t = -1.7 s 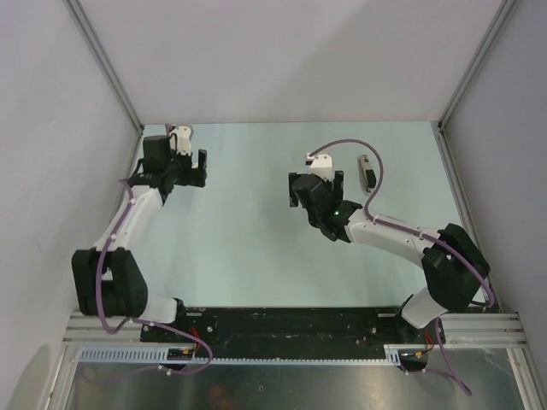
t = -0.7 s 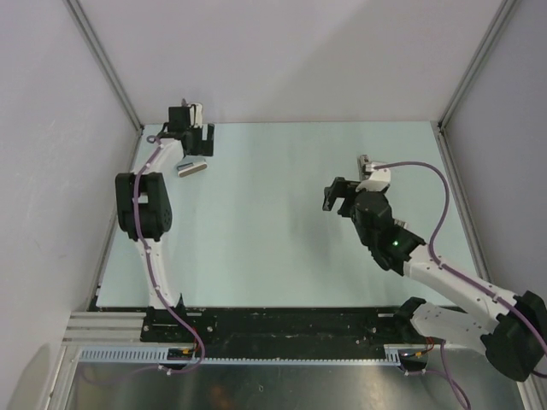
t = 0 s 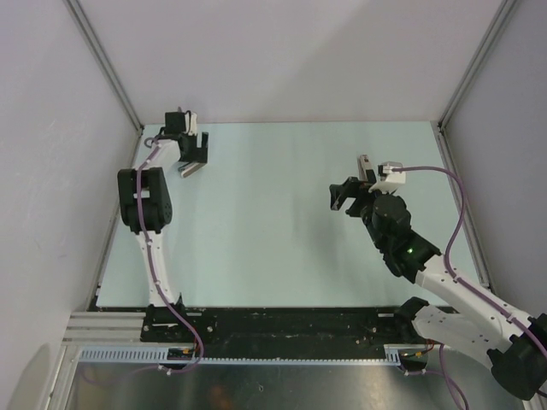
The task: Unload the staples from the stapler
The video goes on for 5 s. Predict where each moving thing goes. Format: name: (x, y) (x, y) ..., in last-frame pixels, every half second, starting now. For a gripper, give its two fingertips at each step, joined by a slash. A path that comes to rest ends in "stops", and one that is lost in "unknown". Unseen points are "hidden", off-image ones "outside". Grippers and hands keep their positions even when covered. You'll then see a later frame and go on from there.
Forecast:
light blue and white stapler: (191, 167) hidden hidden (203, 167) (203, 167) (204, 167) (222, 186) (248, 209) hidden hidden (257, 217)
robot's left gripper: (179, 159)/(203, 160) (185, 168)/(207, 169) (203, 184)/(224, 188) (191, 171)/(216, 172) (192, 162)/(216, 159) (197, 169)/(211, 166) (213, 185)/(227, 185) (248, 215)/(266, 220) (233, 207)/(257, 209) (194, 208)/(219, 210) (191, 212)/(216, 216)
robot's right gripper: (332, 185)/(360, 188) (330, 189)/(357, 191) (328, 191)/(353, 193) (324, 193)/(349, 193) (319, 196)/(345, 194) (320, 196)/(344, 195) (319, 198)/(344, 196) (320, 202)/(345, 201) (297, 216)/(323, 212) (256, 216)/(277, 209) (261, 221)/(274, 216)

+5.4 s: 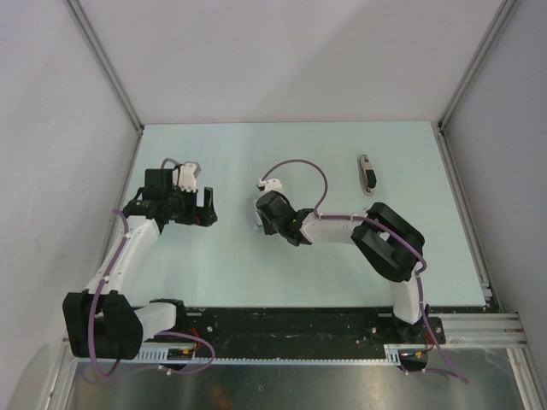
light blue and white stapler: (257, 217) (252, 218) (240, 219) (236, 211) (232, 210) (225, 213) (222, 213) (216, 218) (205, 222) (203, 233) (214, 199)
robot's left gripper: (190, 214)/(216, 218) (192, 214)/(217, 218) (222, 224)/(242, 228) (229, 225)/(239, 226) (229, 227)/(234, 227) (220, 231)/(225, 231) (209, 229)/(214, 230) (193, 231)/(197, 232) (179, 227)/(181, 228) (173, 211)/(173, 211) (177, 206)/(181, 208)
robot's right gripper: (267, 222)/(268, 222) (264, 226)/(264, 226) (250, 231)/(250, 231) (247, 223)/(247, 223) (243, 224)/(243, 224) (237, 227)/(237, 227) (240, 224)/(240, 224) (239, 226)/(239, 226) (231, 228)/(231, 228) (220, 242)/(220, 242) (231, 205)/(231, 205)

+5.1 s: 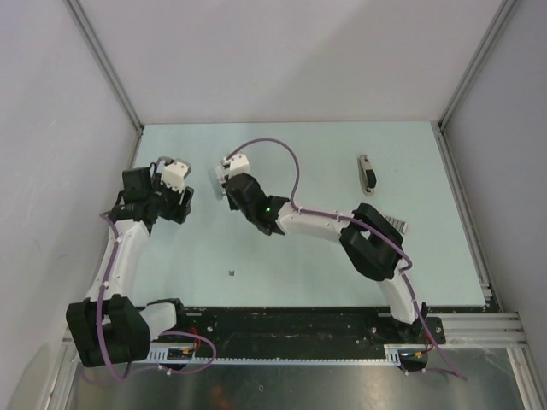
light blue and white stapler: (219, 183) (217, 201) stops
black and beige stapler: (367, 174) (367, 174) (367, 174) (367, 174) (367, 174) (367, 174) (346, 178) (318, 184) (287, 196) (271, 201) (268, 201)
robot's left gripper: (172, 201)/(190, 209) (173, 191)/(200, 198) (179, 191)/(205, 197) (226, 192)/(249, 206) (242, 205)/(263, 220) (243, 202)/(264, 217) (242, 202)/(263, 217) (244, 203)/(266, 218) (245, 211)/(265, 222) (251, 212)/(267, 222) (254, 218)/(265, 226)
robot's right gripper: (232, 191)/(232, 191) (231, 205)/(231, 205) (221, 211)/(237, 206) (317, 155)/(337, 158) (355, 172)/(375, 176) (366, 172)/(385, 176) (366, 179)/(373, 180) (311, 193)/(318, 194) (277, 209)/(284, 211) (269, 208)/(275, 211) (266, 209)/(272, 211)

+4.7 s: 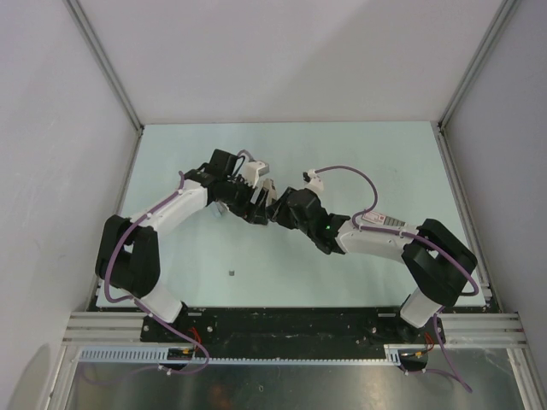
black and beige stapler: (269, 202) (268, 200) (268, 201) (269, 200) (276, 209) (282, 216) (284, 217) (299, 193) (292, 183) (280, 183) (276, 184)
robot's left gripper: (252, 213)/(267, 222) (257, 220)/(264, 226) (256, 221)/(256, 221) (246, 215)/(246, 215) (247, 212)/(247, 212) (245, 203)/(245, 203) (243, 197)/(243, 197) (257, 199)/(261, 207) (233, 189)/(244, 200) (226, 198)/(238, 209) (222, 201)/(235, 212)
robot's right gripper: (268, 209)/(274, 212) (265, 209)/(271, 212) (263, 215)/(268, 218) (264, 220)/(269, 221) (277, 237)/(283, 236) (285, 243)/(292, 241) (291, 248)/(297, 246) (297, 213)/(303, 212) (296, 199)/(303, 199) (278, 191)/(285, 189) (290, 182)/(312, 180)

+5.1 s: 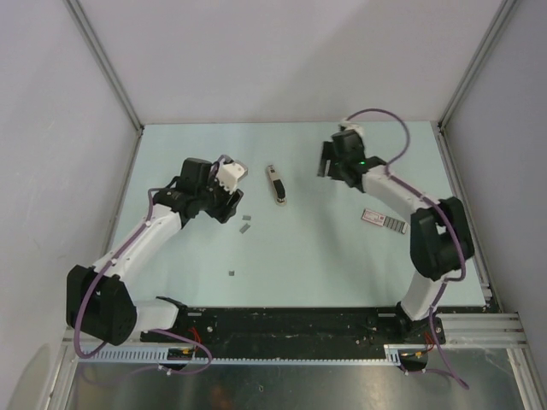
red and white staple box: (385, 221) (385, 221) (385, 221) (384, 221) (372, 221) (348, 224) (321, 225) (312, 223) (310, 222) (309, 221) (308, 226)
robot's right gripper: (321, 171)/(343, 174) (375, 187)/(394, 196) (401, 202)/(418, 213) (399, 211)/(414, 224) (384, 210)/(397, 220) (355, 217)/(368, 225) (331, 223)/(344, 229) (318, 226)/(332, 229) (327, 220)/(342, 223) (316, 209)/(324, 211) (306, 210)/(311, 211)

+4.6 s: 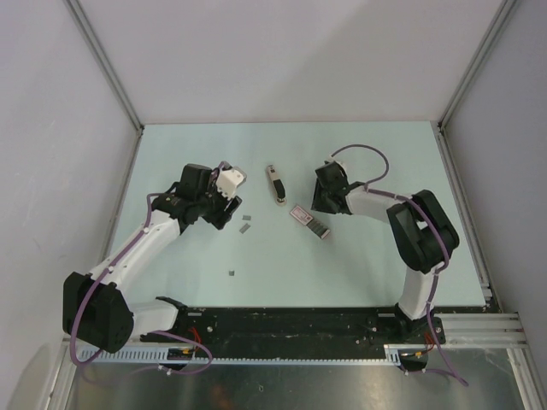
red and white staple box: (309, 221) (307, 227) (306, 230) (307, 232) (307, 234) stops
grey staple strip: (244, 228) (244, 228) (244, 228) (244, 228) (244, 228) hidden hidden hidden hidden hidden (246, 241)
robot's left gripper: (215, 205)/(230, 218) (214, 204)/(229, 217) (214, 204)/(228, 217) (215, 204)/(229, 217) (219, 203)/(231, 217) (234, 217)/(245, 231) (242, 223)/(250, 234) (245, 222)/(254, 233) (248, 225)/(254, 232) (248, 231)/(251, 235) (247, 237)/(250, 241)
robot's right gripper: (314, 207)/(321, 209) (304, 212)/(309, 212) (296, 222)/(303, 222) (305, 217)/(315, 218) (299, 226)/(307, 226) (303, 222)/(312, 223) (297, 225)/(305, 225) (291, 225)/(298, 225) stops

